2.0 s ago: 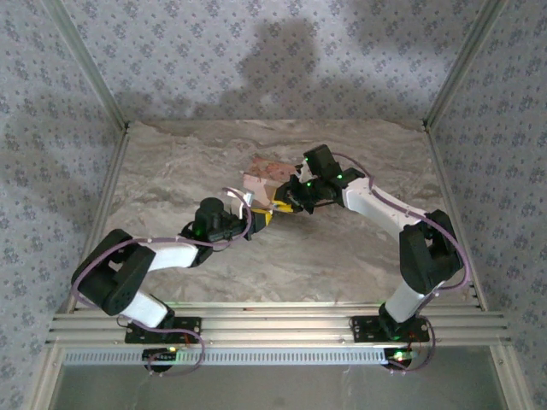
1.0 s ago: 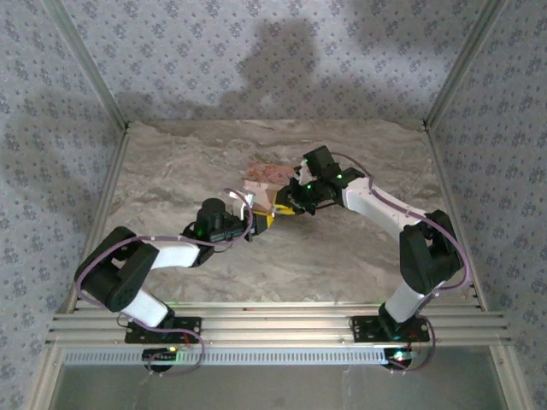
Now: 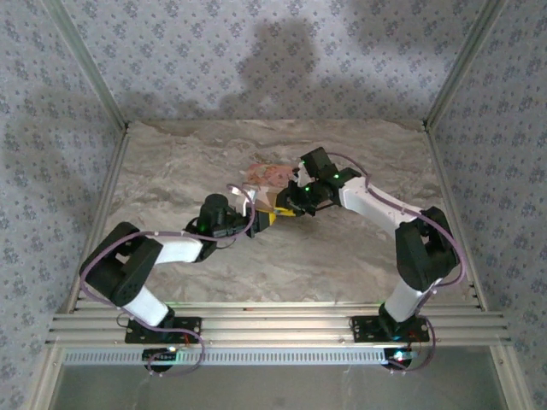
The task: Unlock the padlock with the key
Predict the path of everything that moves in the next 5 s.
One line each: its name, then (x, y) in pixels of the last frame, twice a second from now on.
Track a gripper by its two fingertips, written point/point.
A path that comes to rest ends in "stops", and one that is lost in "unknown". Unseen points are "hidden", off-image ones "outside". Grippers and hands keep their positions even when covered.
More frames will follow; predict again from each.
pink printed box: (273, 190) (273, 196) (269, 204) stops
small blue padlock: (279, 212) (274, 225) (265, 239) (258, 243) (258, 245) stops
small metal key: (274, 215) (270, 230) (262, 244) (251, 247) (252, 251) (256, 253) stops
robot's left gripper: (274, 215)/(274, 215) (270, 229)/(270, 229) (260, 245)/(260, 245) (249, 247)/(249, 247) (251, 253)/(251, 253) (255, 255)/(255, 255) (256, 255)/(256, 255) stops
robot's right gripper: (275, 209)/(279, 211) (272, 223)/(275, 224) (264, 238)/(268, 239) (266, 232)/(278, 237) (270, 243)/(282, 248) (266, 241)/(277, 248) (258, 238)/(268, 245) (256, 237)/(267, 244) (256, 238)/(267, 246) (260, 241)/(271, 249) (261, 241)/(267, 244)

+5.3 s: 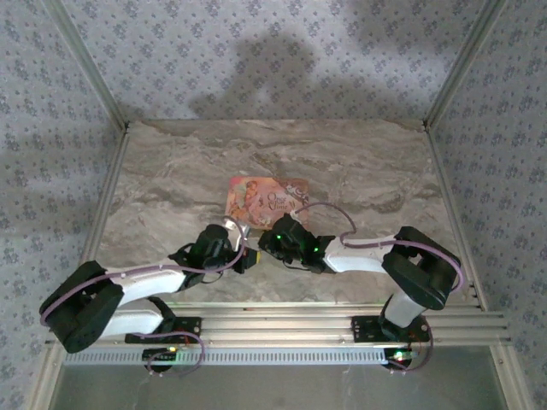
robot's left gripper: (258, 254)/(259, 254) (226, 238)/(251, 243) (232, 248)/(245, 244) (247, 242)/(251, 241) (252, 247)/(256, 245) (253, 243)/(258, 242) stops

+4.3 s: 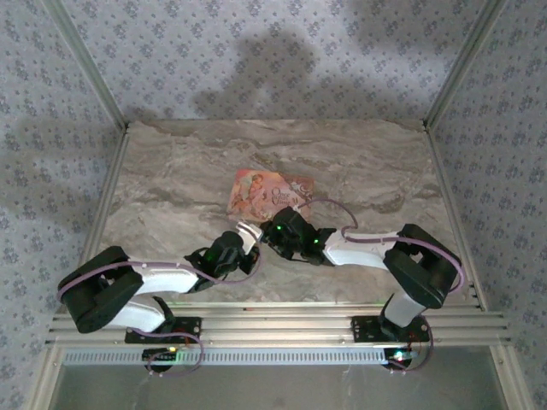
robot's right gripper: (259, 234)/(269, 242) (261, 235)/(271, 243) (259, 237)/(267, 242) (260, 237)/(269, 243) (267, 229)/(277, 237) (261, 233)/(272, 240) (257, 228)/(265, 234) (254, 228)/(263, 234) (253, 230)/(263, 235) (257, 234)/(260, 236) (263, 236)/(265, 236)

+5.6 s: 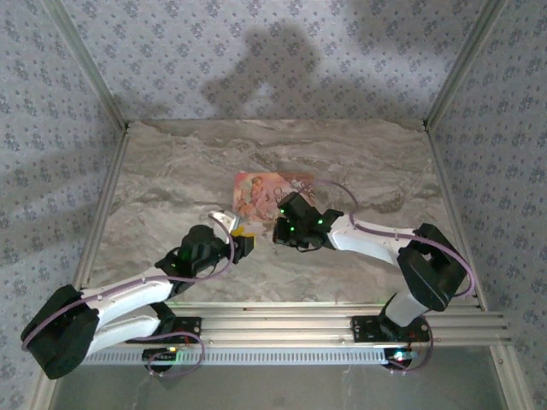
small blue padlock: (276, 233) (278, 235) (279, 235) (279, 235) (273, 233) (279, 229) (289, 225) (289, 225) (287, 225) (285, 224) (283, 224)
small metal key: (274, 245) (276, 247) (277, 247) (277, 247) (273, 245) (278, 242) (286, 237) (285, 234) (282, 233) (280, 233) (277, 232)
robot's left gripper: (244, 229)/(254, 235) (241, 233)/(252, 238) (241, 233)/(252, 238) (241, 233)/(252, 238) (240, 233)/(251, 238) (239, 234)/(250, 238) (237, 234)/(249, 239) (231, 224)/(243, 226) (233, 220)/(245, 222) (231, 223)/(244, 225) (230, 225)/(243, 227)
robot's right gripper: (277, 237)/(277, 237) (278, 238)/(278, 238) (280, 237)/(280, 238) (281, 237)/(281, 237) (273, 233)/(273, 233) (279, 230)/(279, 230) (290, 228)/(290, 228) (289, 228)/(289, 228) (284, 227)/(284, 227) (284, 225)/(284, 225) (286, 222)/(286, 222)

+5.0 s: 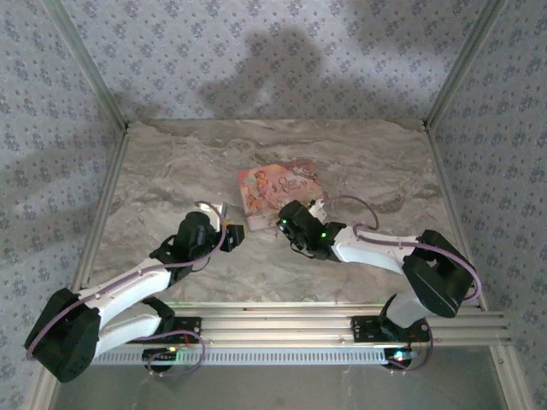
small blue padlock: (283, 224) (286, 221) (289, 221) (294, 219) (296, 222) (295, 220) (299, 219) (310, 220) (321, 221) (303, 226) (241, 234)
small metal key: (277, 232) (282, 228) (285, 225) (290, 223) (291, 226) (291, 224) (295, 223) (305, 225) (316, 227) (299, 233) (239, 245)
robot's left gripper: (230, 225)/(243, 227) (228, 227)/(241, 229) (228, 228)/(241, 229) (229, 229)/(242, 231) (229, 229)/(242, 231) (229, 229)/(242, 231) (229, 229)/(242, 231) (228, 227)/(241, 229) (217, 225)/(233, 227) (195, 222)/(217, 221) (181, 236)/(204, 229)
robot's right gripper: (286, 221)/(286, 222) (288, 220)/(288, 220) (289, 222)/(289, 222) (295, 218)/(295, 218) (297, 221)/(297, 221) (297, 217)/(297, 217) (298, 214)/(298, 214) (303, 216)/(304, 216) (327, 209)/(327, 210) (316, 223)/(316, 223) (242, 238)/(242, 238)

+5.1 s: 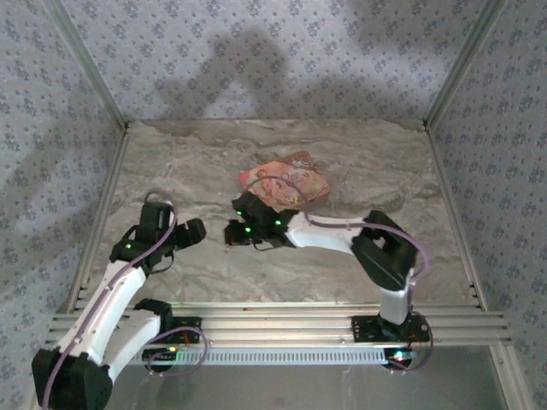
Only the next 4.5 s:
small blue padlock: (229, 236) (215, 225) stops
small metal key: (227, 248) (215, 237) stops
robot's left gripper: (177, 237)/(199, 228) (166, 241)/(189, 230) (162, 231)/(190, 220) (147, 219)/(179, 212) (157, 215)/(188, 214) (157, 203)/(187, 202) (157, 199)/(186, 198) stops
robot's right gripper: (228, 236)/(228, 236) (211, 224)/(218, 223) (208, 198)/(229, 190) (321, 185)/(355, 182) (371, 207)/(405, 211) (382, 210)/(414, 218) (377, 206)/(408, 213) (372, 192)/(402, 196) stops

